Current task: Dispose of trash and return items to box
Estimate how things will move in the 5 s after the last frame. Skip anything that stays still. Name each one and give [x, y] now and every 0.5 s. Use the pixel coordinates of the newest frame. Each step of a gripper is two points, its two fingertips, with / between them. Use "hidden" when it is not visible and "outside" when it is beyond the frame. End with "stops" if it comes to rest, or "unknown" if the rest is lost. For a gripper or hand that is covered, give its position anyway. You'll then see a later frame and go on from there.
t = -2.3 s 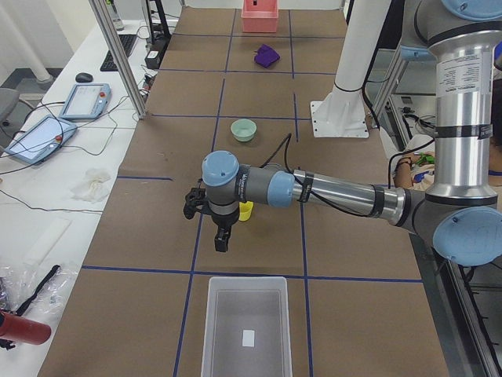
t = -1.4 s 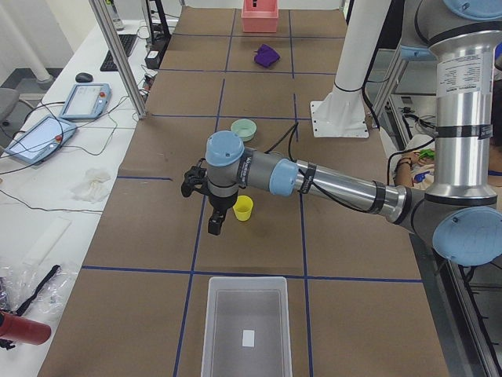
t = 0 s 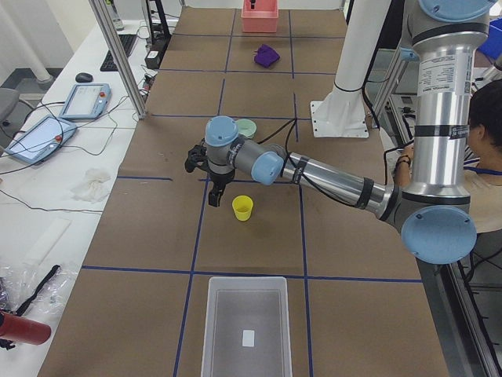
yellow cup: [242, 208] [242, 208] [242, 208] [242, 208] [242, 208] [242, 204] [241, 199] [238, 197] [225, 211] [227, 274] [234, 298]
robot's left gripper: [217, 205]/[227, 184] [222, 216]/[231, 196] [235, 221]/[243, 202] [241, 227]/[250, 207] [237, 225]/[245, 207] [236, 225]/[243, 210] [240, 218]/[240, 216] [235, 201]/[235, 200] [216, 221]/[217, 220] [214, 289]/[215, 288] [233, 320]/[234, 319]
robot's right gripper: [253, 10]/[252, 3] [251, 11]/[250, 5] [252, 13]/[250, 6] [252, 13]/[251, 7] [253, 14]/[251, 8] [253, 14]/[252, 8] [254, 15]/[252, 9] [253, 15]/[252, 10] [252, 19]/[251, 14] [253, 33]/[253, 28] [256, 37]/[257, 32]

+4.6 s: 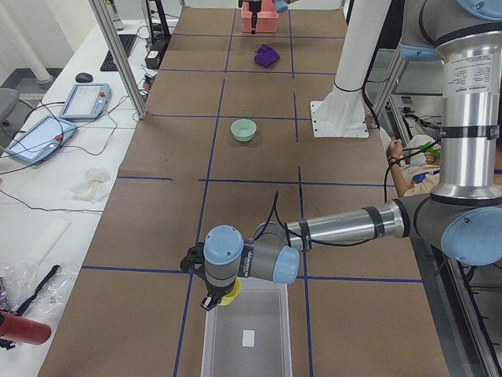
yellow cup: [227, 291] [236, 301] [245, 311] [247, 317] [244, 319] stops
purple cloth: [267, 56] [267, 56] [267, 56] [267, 56] [267, 57] [265, 54] [262, 48] [259, 39] [257, 18] [258, 2] [264, 2]
robot's left gripper: [218, 300]/[219, 299] [238, 324]/[239, 323] [244, 327]/[245, 326] [242, 325]/[243, 324] [229, 321]/[237, 306] [213, 300]/[225, 278] [207, 255]/[217, 235] [215, 200]/[220, 182] [227, 155]/[229, 139] [240, 137]/[240, 123] [245, 139]/[245, 126]
robot's right gripper: [253, 35]/[254, 30] [257, 37]/[258, 32] [260, 44]/[262, 39] [263, 55]/[264, 49] [263, 57]/[265, 51] [265, 54]/[265, 54] [266, 47]/[266, 47] [261, 27]/[261, 27] [258, 4]/[258, 4] outside outside

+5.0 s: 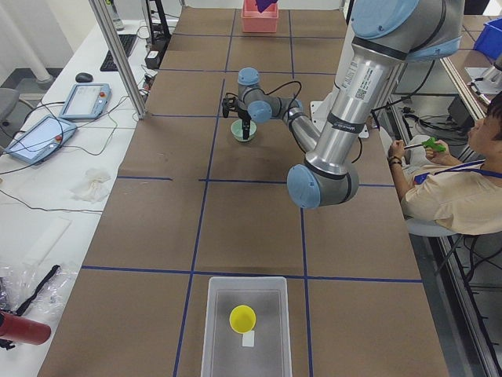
pale green bowl: [243, 130] [243, 130] [244, 130] [244, 128] [238, 120] [232, 151] [225, 204] [219, 257] hidden hidden hidden
purple cloth: [265, 2] [269, 4] [267, 9] [265, 13] stops
robot's left gripper: [245, 139]/[245, 127] [247, 143]/[248, 132] [249, 145]/[249, 134] [248, 140]/[248, 140] [241, 132]/[241, 132] [220, 129]/[220, 128] [205, 167]/[205, 167] [197, 258]/[198, 257] [225, 346]/[225, 345] [243, 374]/[244, 373] outside
robot's right gripper: outside outside outside outside outside [259, 2]/outside [256, 6]/[256, 1] stops

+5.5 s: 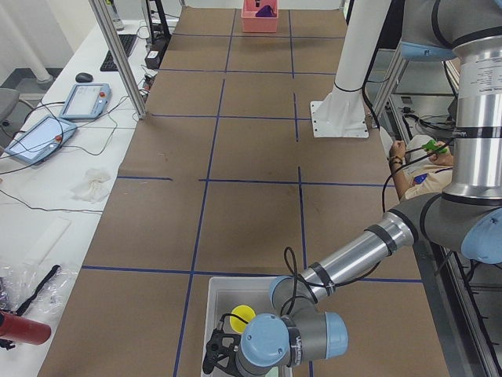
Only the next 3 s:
robot's left gripper: outside/[245, 369] [212, 331]/[221, 296] [210, 243]/[218, 218] [228, 229]/[235, 206] [245, 245]/[253, 221] [242, 247]/[251, 223] [239, 246]/[248, 222]

